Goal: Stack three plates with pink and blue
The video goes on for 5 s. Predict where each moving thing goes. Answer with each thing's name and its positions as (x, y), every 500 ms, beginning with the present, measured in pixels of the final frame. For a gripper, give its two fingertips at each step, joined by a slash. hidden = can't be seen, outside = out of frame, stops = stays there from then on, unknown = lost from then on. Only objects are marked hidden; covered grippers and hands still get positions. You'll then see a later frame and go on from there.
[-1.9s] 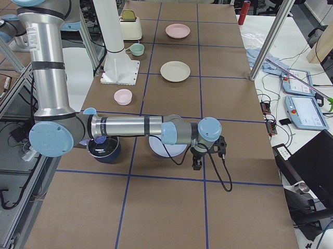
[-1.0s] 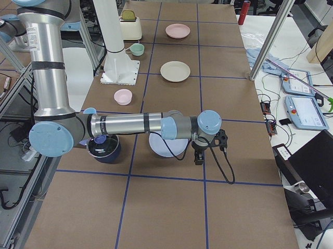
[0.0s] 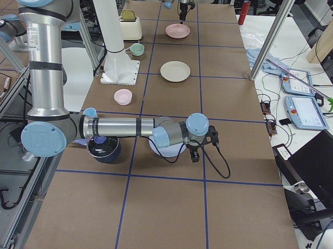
pink plate: (178, 31) (178, 30) (180, 37) (183, 45) (182, 55) (177, 68) (175, 71) stops
light blue plate: (168, 141) (168, 141) (168, 141) (168, 141) (168, 141) (168, 141) (168, 141) (168, 140) (168, 140) (168, 135) (169, 128)
robot's left gripper: (183, 22)/(180, 25) (181, 26)/(180, 28) (180, 28)/(180, 28) (184, 32)/(184, 32) (180, 52)/(180, 52) (177, 59)/(177, 59) (180, 51)/(181, 52) (183, 44)/(185, 44) (184, 43)/(185, 43) stops
robot's right gripper: (189, 141)/(193, 158) (189, 140)/(193, 156) (189, 139)/(193, 155) (185, 128)/(188, 143) (182, 127)/(185, 142) (181, 127)/(184, 142) (178, 129)/(181, 144) (172, 140)/(174, 155) (169, 146)/(171, 160) (168, 152)/(169, 161) (168, 154)/(168, 156)

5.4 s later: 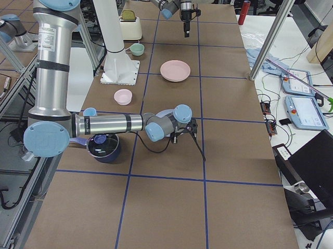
light blue plate: (169, 123) (172, 100) (176, 77) (178, 61) (176, 66) (175, 70) stops
robot's left gripper: (186, 39)/(187, 38) (189, 33)/(191, 32) (191, 30)/(192, 28) (191, 30)/(192, 28) (191, 29)/(192, 28) (193, 26)/(193, 26) (203, 15)/(200, 18) outside/(204, 4) outside/(202, 1) outside/(199, 0) outside/(198, 0)
robot's right gripper: (171, 137)/(171, 138) (181, 99)/(181, 100) (177, 74)/(176, 75) (173, 72)/(172, 73) (174, 71)/(171, 81) (185, 87)/(182, 98) (194, 120)/(194, 134) (195, 139)/(196, 155) (194, 141)/(195, 157) (196, 135)/(197, 151) (195, 131)/(197, 146)

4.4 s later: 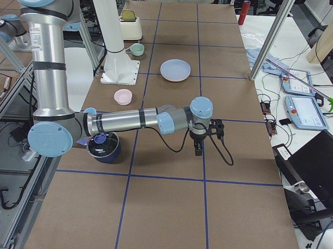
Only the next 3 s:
robot's right gripper: (196, 137)/(197, 153) (195, 131)/(197, 146) (195, 134)/(198, 148) (190, 127)/(193, 142) (192, 124)/(197, 138) (193, 122)/(197, 137) (192, 126)/(196, 141)

